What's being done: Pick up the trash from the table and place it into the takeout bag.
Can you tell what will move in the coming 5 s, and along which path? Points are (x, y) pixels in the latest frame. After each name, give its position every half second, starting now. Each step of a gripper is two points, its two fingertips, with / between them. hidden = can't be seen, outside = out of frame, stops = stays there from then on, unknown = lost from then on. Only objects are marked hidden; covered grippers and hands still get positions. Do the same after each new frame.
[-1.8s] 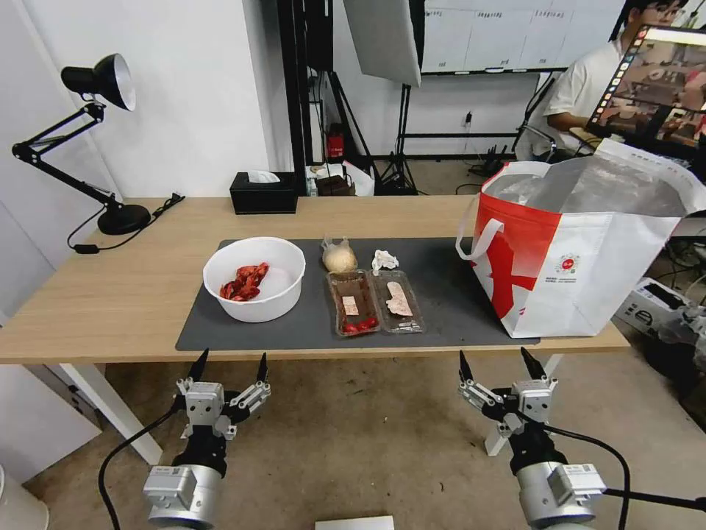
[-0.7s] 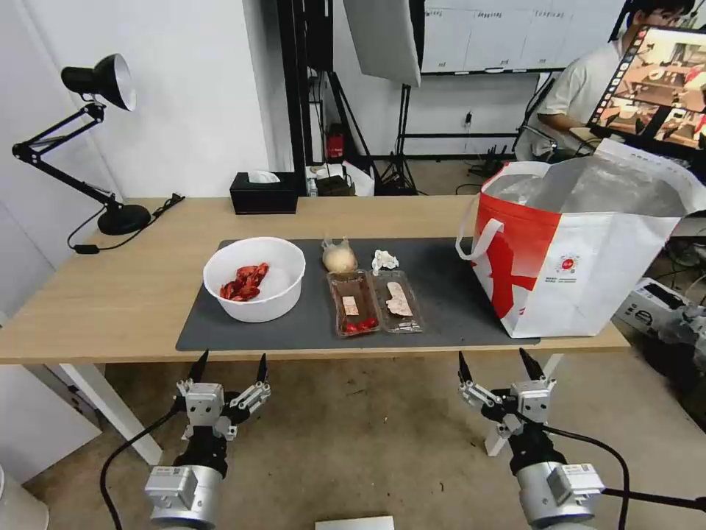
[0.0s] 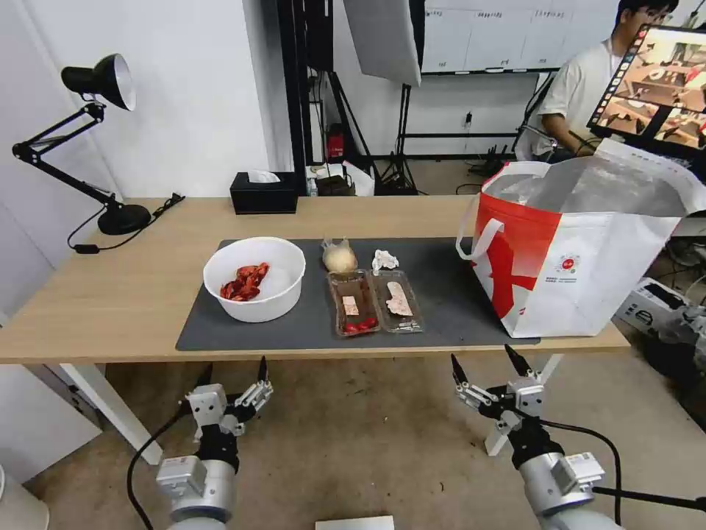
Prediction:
robot's right gripper: (508, 346)/(454, 355) (504, 342)/(449, 350) (491, 346)/(441, 349) (452, 352)/(434, 326) (436, 349)/(428, 317) (407, 338)/(397, 303) (397, 340)/(386, 304) (390, 337)/(379, 301) (388, 333)/(378, 297) (390, 335)/(379, 298) (395, 332)/(384, 295)

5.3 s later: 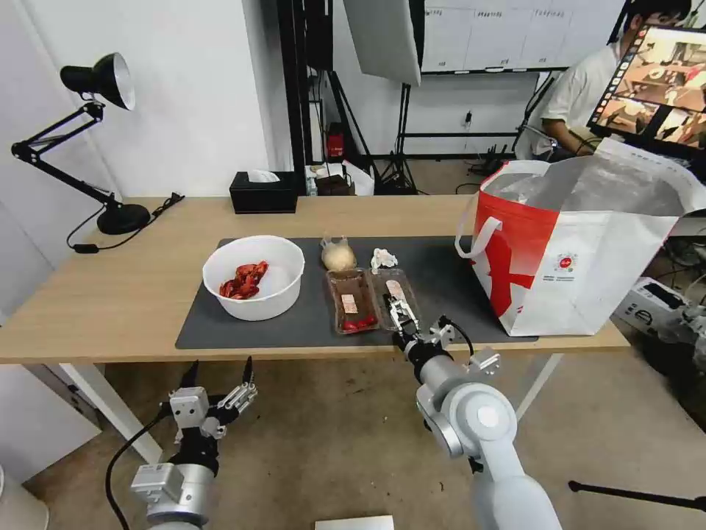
clear plastic clamshell food container: (373, 301) (373, 301) (371, 300) (370, 299) (367, 297) (367, 293) (365, 289) (357, 290) (347, 293) stops
robot's right gripper: (395, 334)/(385, 296) (396, 334)/(385, 296) (399, 330)/(389, 291) (395, 327)/(383, 288) (394, 321)/(382, 283) (402, 308)/(385, 274) (407, 295)/(386, 265) (375, 288)/(347, 266) (360, 303)/(333, 278) (364, 286)/(335, 264) (352, 228)/(332, 235)

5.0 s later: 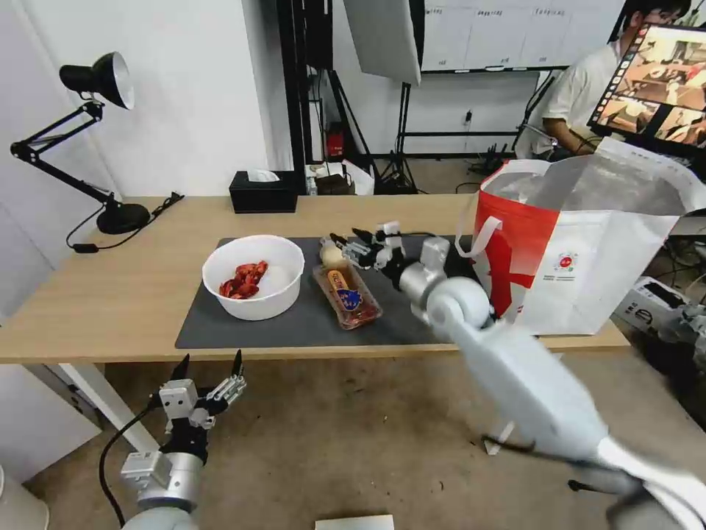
robot's left gripper: (187, 358)/(240, 352) (189, 355)/(242, 348) (192, 349)/(244, 344) (191, 345)/(243, 341) (194, 340)/(244, 335) (217, 333)/(260, 325) (250, 317)/(281, 303) (282, 308)/(301, 286) (307, 312)/(329, 290) (317, 321)/(343, 300) (317, 318)/(345, 297)
robot's right gripper: (352, 228)/(332, 235) (333, 259)/(333, 259) (334, 266)/(333, 267) (336, 273)/(335, 273) (334, 272)/(334, 272) (345, 272)/(345, 272) stops

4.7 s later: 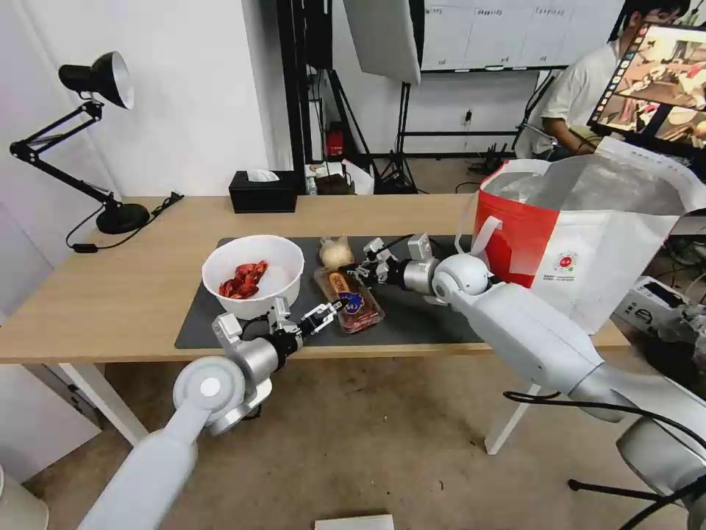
clear plastic clamshell food container: (349, 299) (349, 299) (349, 299) (349, 299) (349, 299) (351, 299) (354, 299) (355, 296) (353, 286) (355, 265) (372, 223)
robot's left gripper: (321, 320)/(347, 299) (316, 317)/(344, 296) (318, 311)/(345, 288) (323, 313)/(350, 287) (329, 312)/(353, 287) (336, 305)/(346, 294) (341, 300)/(341, 300) (346, 299)/(346, 299) (341, 289)/(341, 289) (343, 269)/(344, 269) (352, 221)/(352, 221)
robot's right gripper: (341, 269)/(341, 269) (343, 270)/(343, 270) (342, 270)/(342, 270) (343, 270)/(343, 270) (344, 269)/(343, 270) (345, 268)/(345, 268) (347, 272)/(347, 272) (357, 270)/(356, 270) (389, 236)/(387, 236) (444, 285)/(422, 294) (505, 329)/(458, 344)

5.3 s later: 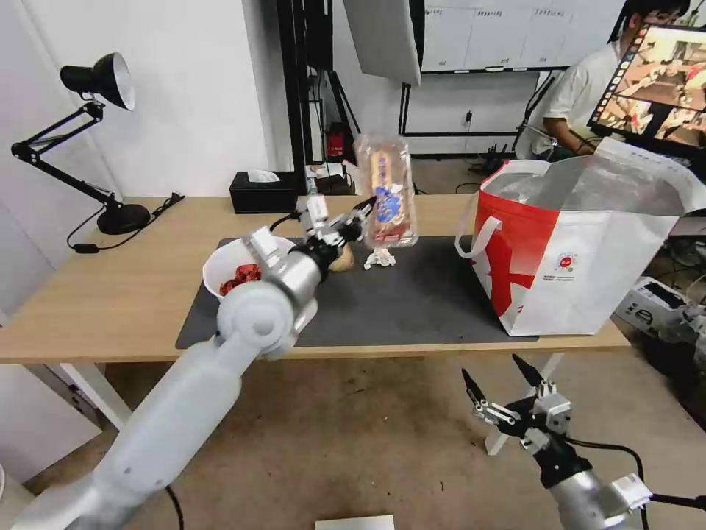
clear plastic clamshell food container: (386, 192) (475, 129) (536, 131) (560, 151) hidden hidden hidden hidden hidden hidden hidden
robot's left gripper: (377, 194)/(377, 194) (447, 140)/(447, 140) (531, 135)/(532, 135) (539, 160)/(539, 160) (534, 156)/(561, 162) (463, 157)/(517, 166) (328, 190)/(376, 200) (241, 249)/(292, 261) (204, 321)/(257, 326) (204, 351)/(256, 356) (199, 363)/(252, 368)
robot's right gripper: (516, 358)/(466, 372) (518, 375)/(468, 388) (503, 390)/(454, 403) (496, 394)/(448, 408) (495, 392)/(447, 406) (493, 387)/(445, 403) (492, 365)/(441, 383) (481, 359)/(431, 379) (493, 359)/(442, 375) (493, 367)/(442, 384) (499, 366)/(447, 381)

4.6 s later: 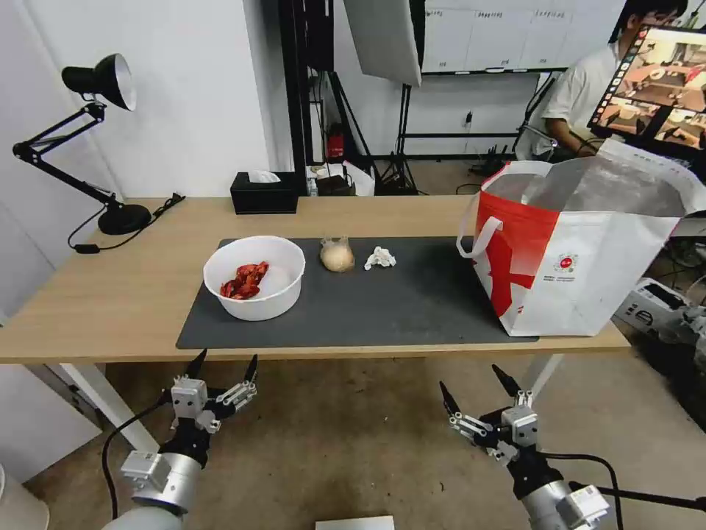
robot's left gripper: (204, 354)/(256, 358) (198, 365)/(251, 369) (206, 366)/(258, 371) (208, 365)/(260, 369) (210, 365)/(261, 370) (215, 365)/(267, 370) (207, 365)/(259, 368) (198, 370)/(250, 372) stops
robot's right gripper: (495, 368)/(444, 384) (498, 366)/(446, 381) (496, 369)/(445, 384) (494, 370)/(443, 385) (487, 358)/(436, 374) (465, 295)/(419, 315) (446, 250)/(405, 264) (415, 232)/(377, 241) (403, 243)/(367, 249) (395, 251)/(361, 256) (385, 256)/(371, 258)

